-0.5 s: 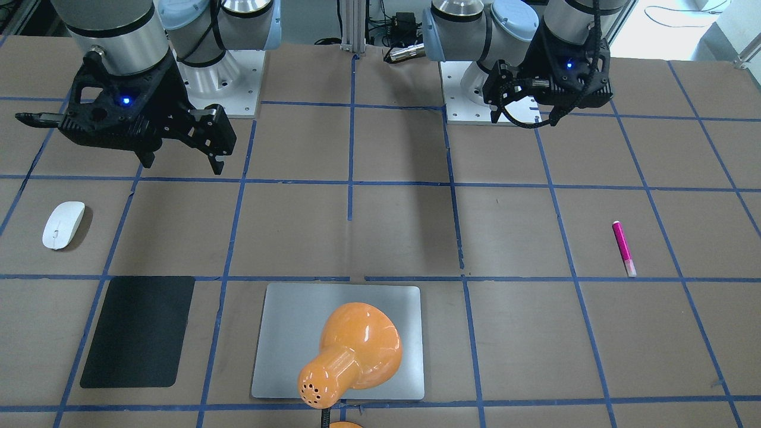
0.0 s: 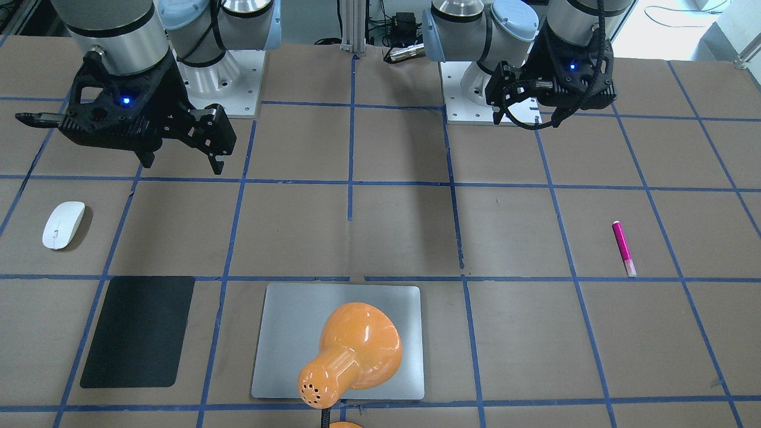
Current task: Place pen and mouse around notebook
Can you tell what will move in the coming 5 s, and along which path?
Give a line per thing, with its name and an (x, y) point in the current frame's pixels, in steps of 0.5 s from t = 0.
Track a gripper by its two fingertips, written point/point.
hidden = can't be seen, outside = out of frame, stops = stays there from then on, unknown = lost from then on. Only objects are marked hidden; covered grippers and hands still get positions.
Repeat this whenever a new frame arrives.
white computer mouse: (64, 225) (64, 225) (64, 225) (64, 225) (64, 225) (64, 225) (64, 225) (64, 225) (58, 232) (42, 250) (87, 302)
pink pen: (624, 248) (624, 248) (624, 248) (624, 248) (624, 248) (624, 248) (624, 248) (624, 248) (625, 249) (626, 252) (636, 260)
robot's left gripper: (550, 125)/(497, 122) (553, 128)/(500, 126) (588, 135)/(536, 138) (624, 153)/(575, 157) (667, 194)/(622, 196) (660, 223)/(619, 223) (651, 233)/(615, 234) (642, 239)/(607, 240) (634, 248)/(611, 249) (626, 251)/(619, 252) (641, 261)/(634, 261)
robot's right gripper: (217, 168)/(153, 162) (212, 171)/(149, 165) (149, 180)/(82, 178) (47, 186)/outside (31, 200)/outside (68, 209)/(22, 210) (86, 221)/(45, 221) (87, 224)/(48, 224) (79, 226)/(53, 225) (61, 241)/(32, 239) (101, 292)/(69, 293)

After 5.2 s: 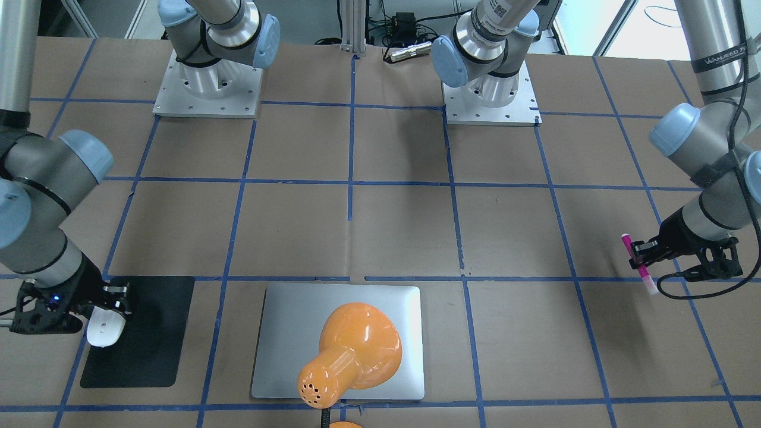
white computer mouse: (107, 322) (117, 327) (126, 333) (134, 336) stops
pink pen: (640, 264) (592, 272) (544, 280) (490, 283) (422, 271) (370, 252) (359, 249) (351, 246) stops
robot's left gripper: (639, 264)/(632, 265) (608, 276)/(602, 278) (563, 284)/(558, 288) (493, 283)/(488, 289) (424, 271)/(420, 278) (369, 249)/(366, 255) (352, 241)/(349, 247) (354, 232)/(342, 257) (392, 242)/(366, 271) (470, 260)/(434, 279) (540, 237)/(494, 247)
robot's right gripper: (124, 311)/(92, 312) (150, 330)/(119, 331) (156, 329)/(117, 330) (149, 312)/(99, 313) (129, 231)/(70, 229) (185, 177)/(123, 177) (191, 153)/(128, 149) (191, 154)/(127, 150) (197, 156)/(133, 153) stops

